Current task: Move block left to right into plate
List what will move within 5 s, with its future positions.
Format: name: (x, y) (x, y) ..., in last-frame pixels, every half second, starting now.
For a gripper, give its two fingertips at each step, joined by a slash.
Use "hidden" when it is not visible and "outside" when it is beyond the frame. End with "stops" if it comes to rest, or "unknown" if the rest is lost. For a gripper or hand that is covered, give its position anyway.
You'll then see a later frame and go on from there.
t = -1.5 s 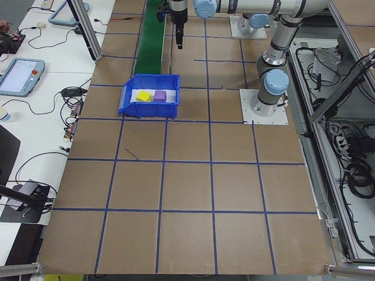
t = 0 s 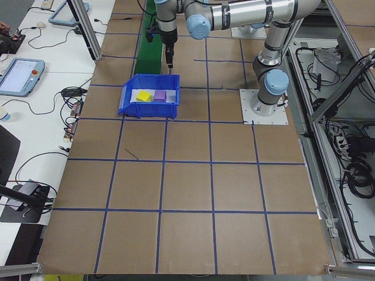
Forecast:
purple block: (160, 97) (160, 97) (160, 97) (160, 97) (160, 97) (157, 89) (153, 75) (149, 61) (147, 56) (148, 57) hidden
robot's left gripper: (170, 67)/(172, 55) (158, 84)/(160, 72) (159, 94)/(160, 82) (161, 98)/(163, 87) (161, 102)/(163, 90) (163, 100)/(163, 96) (155, 90)/(155, 86) (149, 62)/(150, 57) (150, 58)/(152, 53) (150, 63)/(153, 52) (145, 60)/(148, 49)

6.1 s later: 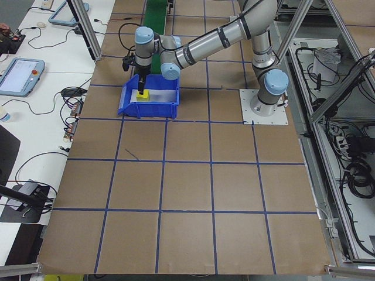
purple block: hidden hidden hidden (151, 37) hidden hidden hidden hidden hidden hidden (153, 17)
yellow block: (143, 95) (143, 95) (143, 95) (143, 95) (142, 80) (142, 64) (141, 49) (148, 56) (150, 57) (151, 56) (151, 54)
robot's left gripper: (141, 92)/(143, 81) (143, 96)/(145, 85) (143, 97)/(145, 86) (143, 98)/(145, 88) (144, 96)/(145, 93) (137, 76)/(138, 73) (142, 48)/(144, 45) (147, 58)/(154, 48) (149, 61)/(155, 50) (150, 58)/(156, 48) (168, 56)/(172, 46)
robot's right gripper: (172, 6)/outside (161, 7)/(165, 0) (153, 1)/outside (152, 2)/outside (153, 4)/(156, 1) (152, 3)/(157, 0) (152, 3)/(157, 0) (152, 3)/(157, 0) (152, 3)/(157, 0) (151, 4)/(157, 1) (152, 8)/(159, 4)

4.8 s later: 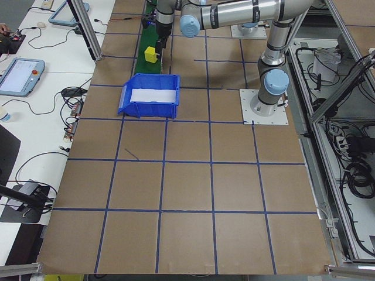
purple block: (153, 18) (154, 15) (154, 12) (154, 7) (154, 2) hidden hidden hidden hidden hidden hidden
yellow block: (151, 55) (152, 51) (152, 47) (153, 43) (153, 40) (154, 37) (154, 34) (155, 31) (155, 28) (156, 25) (156, 22)
robot's left gripper: (161, 57)/(166, 47) (173, 53)/(177, 43) (174, 52)/(178, 41) (175, 52)/(179, 41) (175, 52)/(178, 41) (175, 52)/(178, 41) (175, 52)/(179, 41) (175, 52)/(179, 41) (176, 51)/(178, 45) (175, 51)/(177, 46) (176, 50)/(176, 48)
robot's right gripper: (152, 6)/(158, 3) (150, 9)/(157, 4) (149, 13)/(156, 8) (154, 17)/(157, 14) (154, 11)/(156, 8) outside outside outside outside outside outside

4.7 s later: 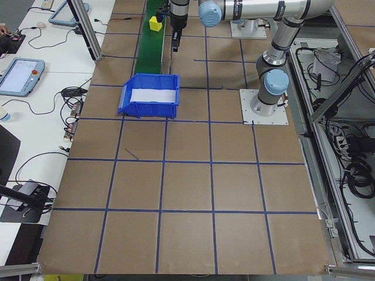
yellow block: (156, 24) (156, 21) (156, 19) (156, 16) (156, 14) (156, 12) (156, 8) (156, 3) hidden hidden hidden
robot's right gripper: outside outside outside (152, 4)/(158, 1) (151, 9)/(157, 5) (155, 17)/(159, 13) (157, 15)/(158, 13) (158, 5)/(159, 3) outside outside outside

